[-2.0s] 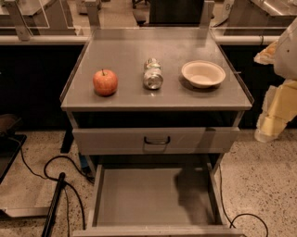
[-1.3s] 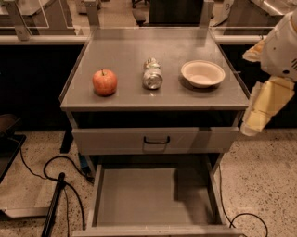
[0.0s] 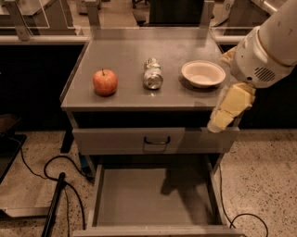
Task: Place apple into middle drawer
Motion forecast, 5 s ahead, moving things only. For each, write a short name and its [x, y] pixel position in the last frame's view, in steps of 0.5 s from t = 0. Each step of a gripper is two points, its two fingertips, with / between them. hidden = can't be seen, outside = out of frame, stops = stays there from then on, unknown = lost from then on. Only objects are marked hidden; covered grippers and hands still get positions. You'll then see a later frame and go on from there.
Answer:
yellow-padded robot gripper: [213, 129]/[221, 59] [196, 119]/[206, 52] [181, 114]/[192, 50] [167, 113]/[180, 50] [153, 111]/[167, 50] [143, 106]/[157, 49] [134, 101]/[147, 48] [128, 100]/[139, 49] [124, 101]/[135, 51] [118, 102]/[127, 53] [106, 102]/[112, 55]

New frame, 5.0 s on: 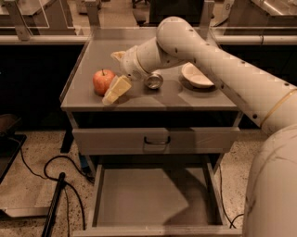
red apple: [105, 82] [105, 82] [105, 82] [105, 82] [105, 82] [105, 80] [105, 79] [106, 79] [106, 72] [105, 66] [105, 73]
yellow-padded robot gripper: [106, 102]/[112, 55] [108, 104]/[115, 57] [103, 102]/[111, 54] [99, 98]/[105, 51] [97, 96]/[103, 54] [95, 88]/[99, 62] [95, 86]/[98, 64] [96, 85]/[100, 63] [95, 80]/[99, 56] [94, 75]/[98, 48] [91, 81]/[99, 53]

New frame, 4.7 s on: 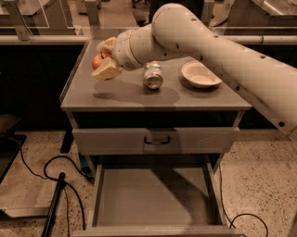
red apple: [105, 66] [105, 76] [103, 89] [104, 97] [103, 107] [101, 119] [98, 131] [117, 147] [130, 157] [136, 163] [141, 168]
yellow-padded robot gripper: [94, 75]/[98, 48] [90, 84]/[99, 56] [84, 98]/[98, 68] [86, 105]/[99, 76] [84, 116]/[100, 86] [80, 128]/[100, 98] [77, 141]/[100, 109] [97, 156]/[121, 128] [112, 165]/[135, 140] [119, 169]/[142, 147] [124, 174]/[146, 153]

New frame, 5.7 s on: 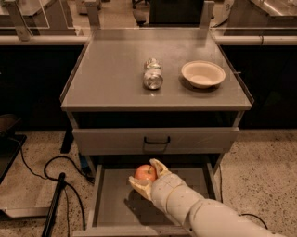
red apple: [146, 175] [150, 176] [157, 175] [160, 178] [161, 180] [158, 184] [157, 186] [153, 187] [150, 186] [149, 188] [146, 191]
yellow-padded robot gripper: [131, 179]/[152, 161] [135, 180]/[156, 162] [142, 178]/[162, 162] [147, 181]/[166, 166] [148, 181]/[168, 168] [146, 185]/[164, 173] [145, 187]/[163, 175] [142, 187]/[160, 176] [139, 187]/[157, 176] [137, 188]/[155, 178] [135, 192]/[152, 181]

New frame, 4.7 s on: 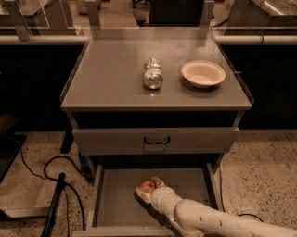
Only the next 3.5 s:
red apple: [148, 188] [145, 192] [143, 195] [142, 198] stops
yellow-padded robot gripper: [137, 189]/[154, 179] [135, 193]/[151, 182] [132, 197]/[148, 185] [131, 200]/[147, 188] [130, 202]/[146, 189] stops

